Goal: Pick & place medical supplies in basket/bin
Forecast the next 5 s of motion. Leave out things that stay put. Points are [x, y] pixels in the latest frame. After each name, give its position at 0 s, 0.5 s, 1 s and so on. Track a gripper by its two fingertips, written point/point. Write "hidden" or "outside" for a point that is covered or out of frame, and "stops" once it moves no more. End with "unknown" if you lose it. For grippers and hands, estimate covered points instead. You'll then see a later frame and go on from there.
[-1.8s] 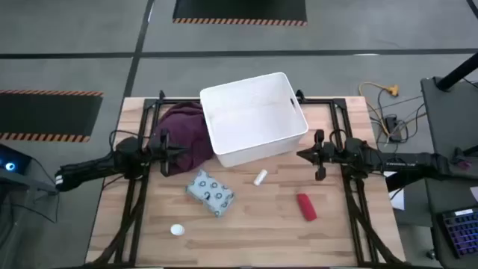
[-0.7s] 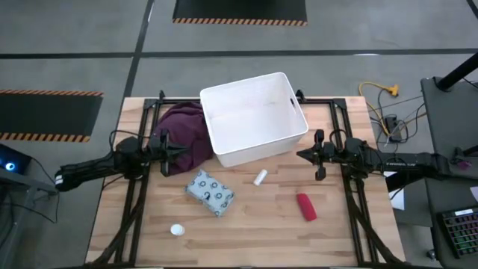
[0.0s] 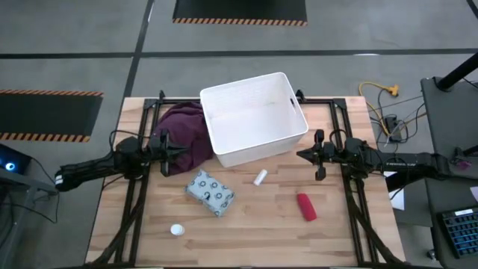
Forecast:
red bandage roll: [306, 207] [306, 207] [306, 207] [306, 207] [306, 207] [306, 207] [306, 207] [307, 208] [282, 204] [258, 141] [266, 115]
robot's right gripper: [296, 153]/[296, 153] [298, 155]/[298, 155] [298, 144]/[298, 144] [299, 155]/[297, 152] [294, 191]/[298, 187] [301, 202]/[310, 197] [299, 204]/[311, 197] [300, 205]/[309, 199] [280, 207]/[283, 203] [248, 140]/[252, 134] [260, 107]/[265, 104]

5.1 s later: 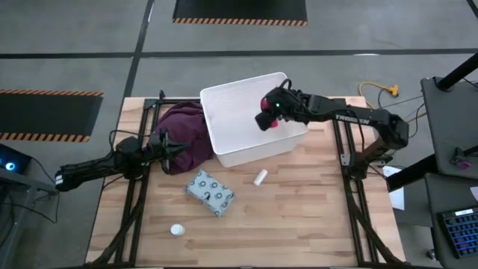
red bandage roll: [269, 112] [274, 124] [273, 132] stops
small white gauze roll: [261, 177] [261, 177] [261, 177] [261, 177] hidden hidden hidden hidden hidden hidden [262, 117]
robot's right gripper: [263, 110]/[267, 106] [268, 119]/[272, 115] [267, 122]/[277, 114] [249, 161]/[245, 147] [255, 183]/[249, 173] [261, 183]/[255, 176] [260, 184]/[259, 182] [233, 176]/[232, 174] [263, 105]/[265, 103] [266, 100]/[269, 97] [258, 104]/[264, 98]

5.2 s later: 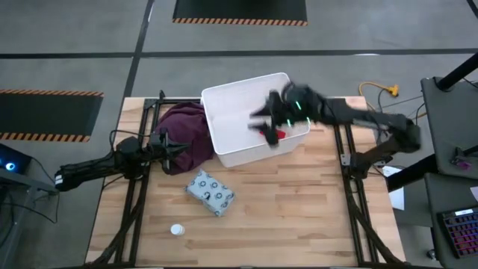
robot's left gripper: [188, 146]/[188, 146] [188, 146]/[188, 146] [188, 143]/[188, 145] [181, 135]/[181, 141] [182, 137]/[181, 144] [194, 148]/[192, 155] [197, 180]/[193, 186] [207, 201]/[203, 206] [214, 199]/[212, 205] stops
robot's right gripper: [249, 123]/[250, 114] [288, 154]/[287, 150] [299, 154]/[299, 153] [298, 149]/[298, 149] [297, 149]/[297, 149] [297, 149]/[297, 149] [298, 148]/[298, 148] [298, 143]/[298, 143] stops

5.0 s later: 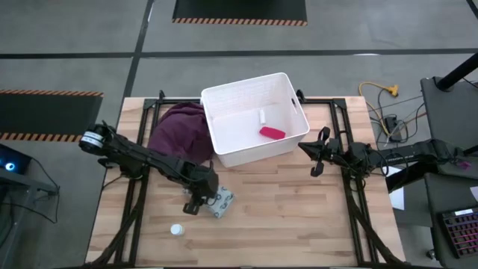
blue patterned packet: [209, 194] [209, 195] [210, 195] [209, 195] [209, 196] [218, 193] [231, 162] [244, 132] [245, 129] [243, 134] [242, 138]
robot's left gripper: [211, 197]/[209, 203] [209, 202]/[206, 208] [209, 202]/[205, 208] [207, 203]/[204, 207] [209, 205]/[209, 206] [216, 204]/[216, 204] [229, 182]/[229, 182] [237, 136]/[237, 136] [239, 109]/[239, 109] [233, 117]/[233, 118] [236, 106]/[238, 115]

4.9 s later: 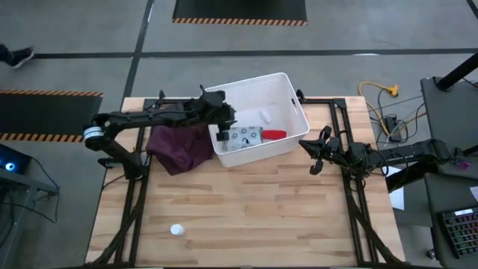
white pill bottle: [177, 229] [177, 229] [177, 229] [177, 229] [177, 229] [177, 229] [177, 229] hidden hidden hidden [240, 114]
robot's left gripper: [235, 109]/[236, 117] [230, 139]/[227, 148] [209, 181]/[202, 194] [188, 216]/[180, 231] [183, 221]/[177, 235] [184, 223]/[178, 236] [184, 226]/[177, 239] [184, 226]/[178, 238] [191, 228]/[188, 236] [231, 159]/[232, 168] [237, 102]/[240, 110]

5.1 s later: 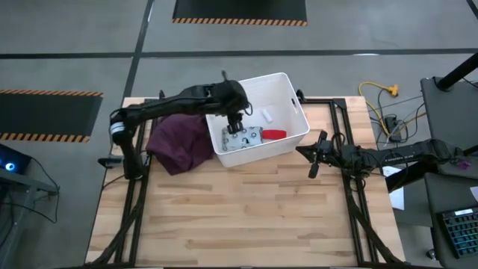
robot's left gripper: [238, 102]/[241, 110] [236, 107]/[237, 114] [236, 105]/[238, 116] [256, 101]/[256, 108] [220, 126]/[220, 126] [193, 144]/[193, 144] [192, 152]/[192, 152] stops
robot's right gripper: [296, 148]/[296, 148] [296, 149]/[296, 149] [296, 148]/[296, 148] [296, 148]/[296, 148] [295, 149]/[295, 149] [296, 147]/[296, 147] [295, 159]/[295, 159] [298, 166]/[298, 166] [302, 161]/[302, 161] stops

